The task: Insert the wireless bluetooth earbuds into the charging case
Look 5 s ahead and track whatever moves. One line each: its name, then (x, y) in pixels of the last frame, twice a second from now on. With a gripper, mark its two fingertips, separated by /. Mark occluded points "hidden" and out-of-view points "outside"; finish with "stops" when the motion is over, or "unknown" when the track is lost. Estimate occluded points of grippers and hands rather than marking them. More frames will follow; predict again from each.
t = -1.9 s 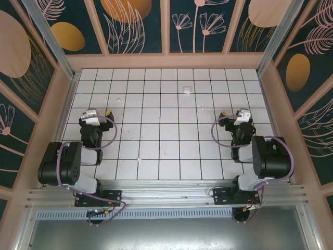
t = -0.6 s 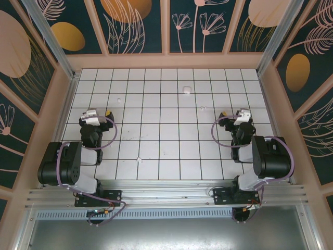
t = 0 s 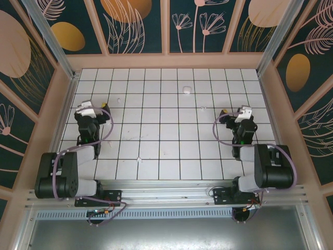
white charging case: (107, 120) (107, 120) hidden hidden hidden (107, 120) (107, 120) hidden hidden (158, 109) (172, 109)
robot's left gripper: (84, 108)/(102, 104) (81, 108)/(98, 100) (91, 121)/(108, 116) (100, 124)/(114, 121) (104, 126)/(115, 123) (101, 125)/(113, 122) (101, 122)/(112, 119) (102, 123)/(111, 120) (106, 119)/(112, 118) (141, 111)/(147, 112) (173, 108)/(177, 114)
robot's right gripper: (225, 110)/(243, 112) (224, 94)/(240, 100) (186, 109)/(202, 111) (172, 116)/(188, 116) (174, 113)/(191, 113) (198, 95)/(213, 101) (197, 96)/(212, 102) (196, 98)/(212, 104) (194, 99)/(209, 105) (191, 101)/(204, 107) (194, 105)/(204, 111)

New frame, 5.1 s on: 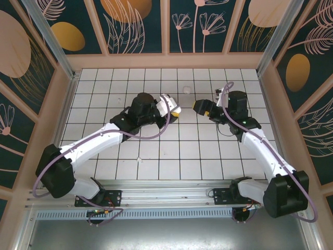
white charging case: (175, 109) (175, 115) (174, 114) (174, 114) (176, 111) (181, 103) (184, 96) (174, 96) (173, 95) (169, 95) (165, 95)
robot's left gripper: (173, 107)/(177, 113) (174, 112)/(177, 119) (173, 111)/(176, 119) (173, 111)/(176, 120) (169, 105)/(176, 121) (149, 96)/(160, 106) (155, 97)/(159, 102) (160, 94)/(161, 100) (161, 96)/(162, 100) stops
robot's right gripper: (193, 106)/(202, 110) (182, 113)/(190, 114) (175, 117)/(182, 117) (175, 117)/(177, 117) (175, 115)/(177, 115) (186, 105)/(187, 105) (186, 99)/(187, 99) (177, 99)/(178, 98) (176, 98)/(176, 97) (175, 98)/(176, 98) (169, 98)/(170, 97)

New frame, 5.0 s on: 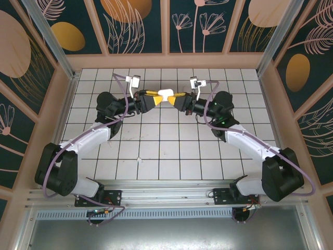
white charging case: (165, 95) (163, 94) (163, 94) (159, 97) (154, 106) (155, 110) (155, 111) (157, 114) stops
robot's left gripper: (162, 95)/(162, 98) (161, 94)/(161, 95) (160, 94)/(161, 96) (155, 96)/(157, 98) (151, 105)/(152, 107) (154, 109)/(155, 112) (154, 110)/(155, 113) (156, 113)/(156, 116) (156, 115)/(157, 118) (154, 112)/(155, 121) (157, 114)/(157, 119)
robot's right gripper: (169, 98)/(170, 97) (166, 97)/(167, 96) (165, 99)/(167, 95) (167, 101)/(172, 94) (165, 105)/(170, 98) (157, 110)/(161, 103) (157, 112)/(161, 104) (158, 117)/(160, 111) (159, 117)/(159, 115) stops

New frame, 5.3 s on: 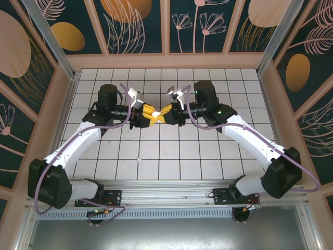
white charging case: (157, 116) (157, 116) (157, 116) (157, 116) (157, 116) (151, 113) (131, 109) (113, 105) (108, 104) stops
robot's left gripper: (157, 114)/(157, 119) (157, 112)/(157, 119) (157, 113)/(157, 120) (157, 116)/(157, 118) (155, 119)/(155, 120) (149, 114)/(149, 115) (130, 113)/(131, 114) (110, 108)/(112, 109) (106, 108)/(108, 109) stops
robot's right gripper: (159, 117)/(160, 115) (159, 117)/(160, 115) (159, 117)/(160, 115) (159, 117)/(160, 113) (163, 108)/(167, 103) (169, 107)/(174, 105) (162, 127)/(167, 127) (140, 150)/(145, 147) (136, 161)/(142, 155) stops

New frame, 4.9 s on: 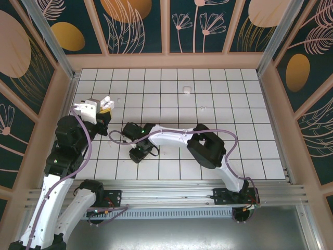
white charging case: (107, 104) (107, 104) (108, 104) (108, 105) (110, 106) (112, 108) (114, 110) (126, 117) (131, 115) (134, 115) (141, 119)
robot's left gripper: (105, 108)/(107, 109) (106, 108)/(108, 109) (106, 108)/(108, 108) (106, 109)/(109, 109) (108, 111)/(110, 112) (108, 111)/(111, 112) (112, 114)/(114, 114) (125, 121)/(127, 121) (130, 117)/(131, 118) (131, 116)/(132, 117) (145, 125)/(146, 126)
robot's right gripper: (137, 159)/(142, 154) (138, 157)/(143, 153) (137, 154)/(144, 151) (134, 159)/(144, 157) (138, 161)/(146, 159) (141, 160)/(144, 160) (158, 150)/(161, 149) (180, 133)/(183, 131) (178, 136)/(183, 131) (175, 124)/(183, 124) (172, 132)/(180, 133)

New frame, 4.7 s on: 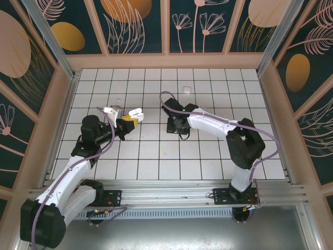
white charging case: (136, 115) (145, 121) (146, 123) (146, 123) (146, 124) (147, 124) (152, 124) (161, 121) (165, 120) hidden hidden
robot's left gripper: (135, 118)/(136, 119) (143, 124)/(144, 126) (145, 126)/(146, 127) (145, 126)/(146, 127) (145, 126)/(146, 127) (145, 127)/(146, 128) (150, 128)/(151, 129) (162, 121)/(163, 122) (167, 117)/(168, 118) stops
robot's right gripper: (172, 129)/(180, 130) (173, 132)/(180, 133) (176, 131)/(183, 132) (178, 133)/(184, 134) (179, 133)/(184, 134) (180, 132)/(182, 132) (184, 119)/(187, 119) (180, 105)/(183, 105) (172, 107)/(175, 106) (168, 111)/(171, 110) (167, 112)/(170, 110)

